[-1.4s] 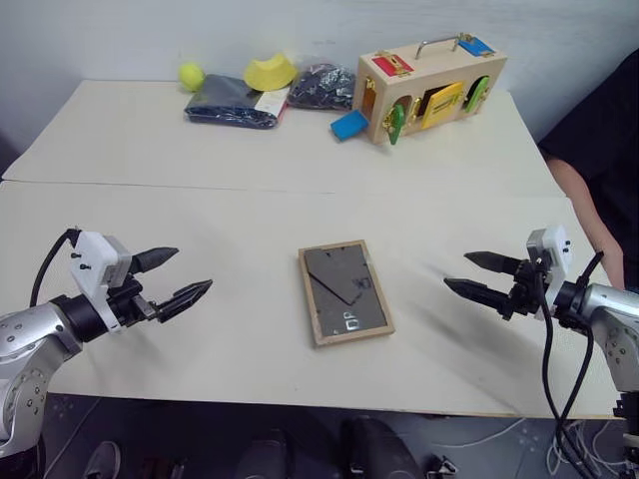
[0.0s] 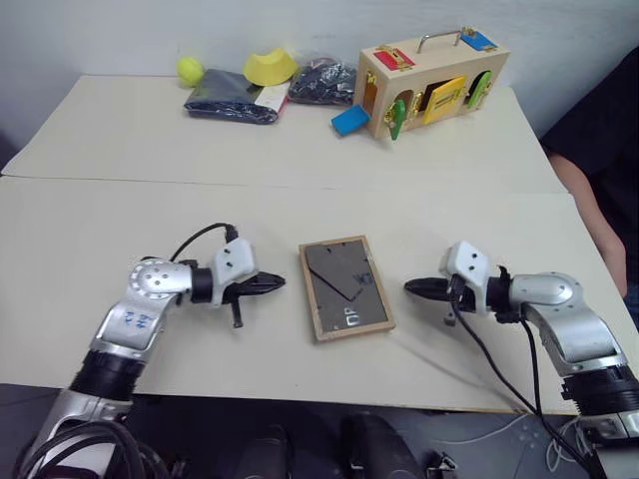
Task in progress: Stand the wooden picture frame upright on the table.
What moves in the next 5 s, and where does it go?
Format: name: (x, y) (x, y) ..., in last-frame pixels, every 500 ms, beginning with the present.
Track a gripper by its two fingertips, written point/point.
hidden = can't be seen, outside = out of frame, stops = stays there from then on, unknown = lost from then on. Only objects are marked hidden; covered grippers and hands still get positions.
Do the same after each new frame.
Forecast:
wooden picture frame: (344, 286) (348, 286) (352, 284) (357, 283) (354, 278) (347, 267) (340, 255) (332, 244) (325, 241) (318, 238) (318, 225)
left gripper: (285, 279)/(286, 282) (303, 269)/(304, 272) (314, 280)/(318, 280) (338, 299)/(344, 295) (344, 301)/(350, 295) (335, 292)/(341, 287) (326, 282)/(332, 277) (319, 273)/(324, 269) (302, 272)/(310, 268) (285, 270)/(295, 267) (244, 253)/(263, 276)
right gripper: (405, 284)/(404, 287) (391, 295)/(390, 298) (395, 293)/(394, 296) (397, 296)/(396, 299) (390, 297)/(389, 300) (381, 281)/(379, 295) (373, 254)/(368, 285) (382, 228)/(372, 270) (364, 220)/(360, 248) (347, 213)/(347, 226) (347, 221)/(345, 236)

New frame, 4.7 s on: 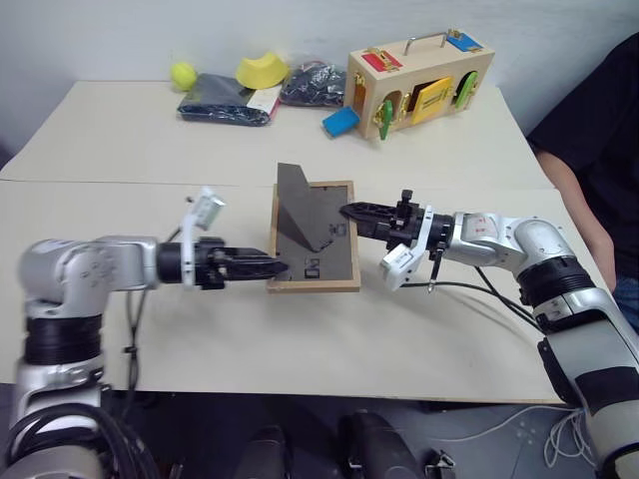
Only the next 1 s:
wooden picture frame: (315, 237) (319, 218) (323, 244)
left gripper: (279, 269)/(290, 266) (222, 242)/(245, 282) (225, 249)/(247, 292)
right gripper: (339, 210)/(342, 217) (351, 229)/(346, 249) (342, 267)/(339, 280)

